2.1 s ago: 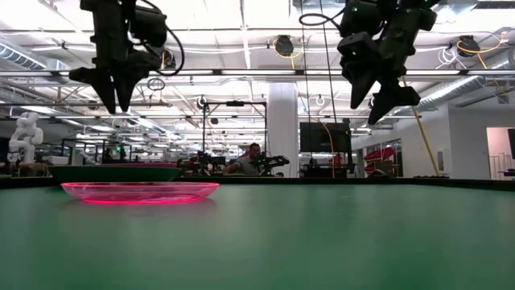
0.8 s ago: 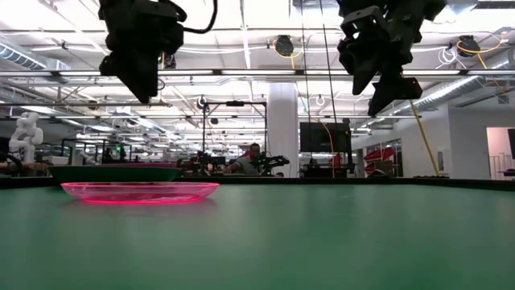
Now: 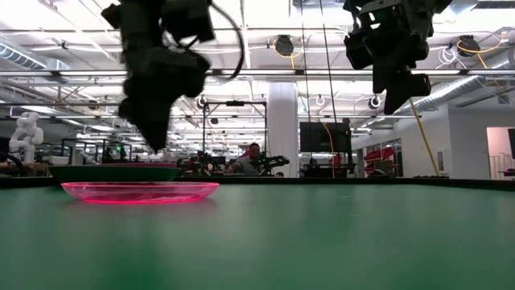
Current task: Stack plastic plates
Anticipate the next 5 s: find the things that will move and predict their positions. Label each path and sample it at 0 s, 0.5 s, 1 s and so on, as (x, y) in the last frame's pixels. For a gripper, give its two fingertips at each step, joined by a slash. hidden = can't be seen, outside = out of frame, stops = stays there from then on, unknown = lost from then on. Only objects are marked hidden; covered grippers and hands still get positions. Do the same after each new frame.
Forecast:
translucent pink plate: (140, 193) (140, 193) (145, 188) (134, 188) (136, 193) (136, 193) (143, 189) (195, 180) (218, 120) (208, 95) (180, 104)
robot's left gripper: (155, 151)/(161, 146) (141, 176)/(147, 174) (141, 199)/(146, 200) (130, 193)/(137, 193) (133, 178)/(144, 176) (124, 185)/(132, 187) (132, 195)/(137, 195) (167, 168)/(168, 168) (196, 104)/(196, 103) (191, 83)/(191, 83) (161, 93)/(161, 93)
robot's right gripper: (377, 93)/(388, 112) (381, 94)/(389, 113) (377, 95)/(386, 113) (371, 96)/(381, 113) (369, 94)/(379, 112) (370, 94)/(380, 112) (370, 95)/(379, 112) (370, 95)/(379, 112) (372, 81)/(379, 101) (375, 61)/(381, 80) (369, 72)/(371, 84)

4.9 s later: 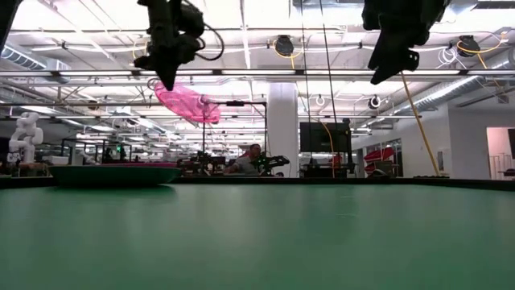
translucent pink plate: (187, 102) (155, 113) (129, 141) (129, 147) (130, 156) (131, 164) (131, 164) (131, 164) (133, 165) (137, 168) (137, 168)
robot's left gripper: (171, 90)/(171, 90) (138, 99)/(139, 99) (117, 123)/(117, 123) (112, 136)/(117, 137) (124, 134)/(132, 135) (125, 129)/(138, 130) (139, 143)/(152, 148) (144, 151)/(153, 156) (135, 161)/(142, 166) (144, 165)/(152, 170) (172, 124)/(179, 125)
robot's right gripper: (371, 69)/(373, 82) (370, 82)/(371, 91) (367, 86)/(370, 94) (351, 68)/(358, 83) (336, 45)/(344, 64) (331, 39)/(341, 59) (334, 34)/(344, 55) (343, 39)/(352, 60) stops

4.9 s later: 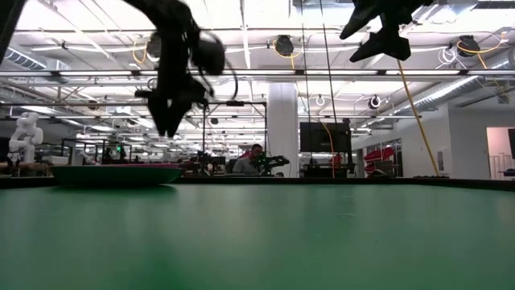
translucent teal plate: hidden hidden hidden hidden hidden hidden hidden (10, 165) (109, 133) (254, 90) (277, 79)
robot's left gripper: (161, 138)/(169, 141) (171, 91)/(172, 86) (132, 70)/(122, 58) (68, 61)/(31, 40) outside outside outside outside (103, 117)/(103, 117) (213, 81)/(213, 81) (239, 73)/(239, 73)
robot's right gripper: (342, 40)/(351, 61) (340, 41)/(351, 61) (340, 40)/(351, 61) (354, 37)/(362, 59) (369, 19)/(372, 47) (381, 5)/(382, 37) (383, 4)/(383, 37) (383, 4)/(382, 37) (390, 11)/(390, 42) (380, 13)/(385, 37) (368, 26)/(378, 43)

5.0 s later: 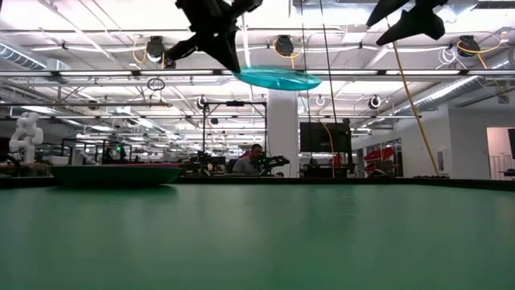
translucent teal plate: (277, 79) (257, 72) (225, 81) (176, 105) (141, 125) (132, 145) (126, 152) (123, 160) (122, 164) (122, 164) (129, 164)
robot's left gripper: (239, 73)/(239, 73) (236, 73)/(236, 73) (199, 73)/(199, 73) (151, 86)/(151, 86) (123, 108)/(123, 108) (111, 126)/(112, 126) (109, 125)/(122, 128) (101, 128)/(116, 133) (109, 150)/(120, 155) (130, 155)/(137, 157) (139, 170)/(145, 172)
robot's right gripper: (368, 26)/(378, 43) (343, 34)/(354, 49) (324, 57)/(333, 70) (330, 52)/(333, 68) (331, 52)/(334, 68) (331, 57)/(336, 72) (331, 58)/(336, 73) (331, 61)/(337, 75) stops

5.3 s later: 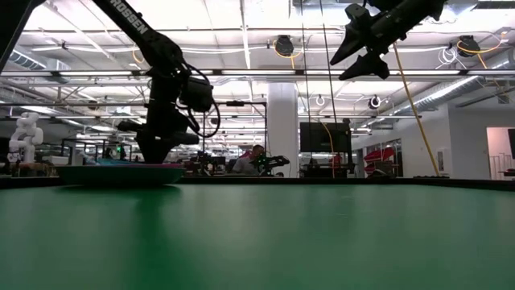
robot's left gripper: (151, 171)/(157, 172) (181, 146)/(186, 147) (254, 68)/(254, 67) outside outside outside (209, 24)/(209, 24) (172, 44)/(172, 44) (162, 58)/(162, 58) (148, 69)/(148, 69) (143, 85)/(143, 85)
robot's right gripper: (332, 65)/(340, 78) (332, 65)/(340, 78) (333, 50)/(336, 58) (353, 12)/(353, 12) outside outside (392, 30)/(392, 30) (381, 88)/(381, 88) (382, 108)/(382, 108) (383, 110)/(383, 110) (392, 111)/(392, 111)

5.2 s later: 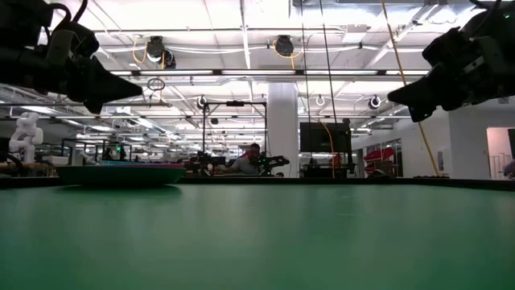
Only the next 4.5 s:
robot's left gripper: (142, 90)/(142, 90) (141, 95)/(141, 95) (140, 88)/(140, 88) (139, 87)/(139, 87) (133, 73)/(133, 73) (129, 74)/(129, 74) stops
robot's right gripper: (392, 100)/(392, 100) (396, 82)/(396, 82) (403, 82)/(403, 82) (404, 82)/(404, 82) (404, 81)/(403, 81) (403, 79)/(403, 79) (403, 75)/(402, 75) stops

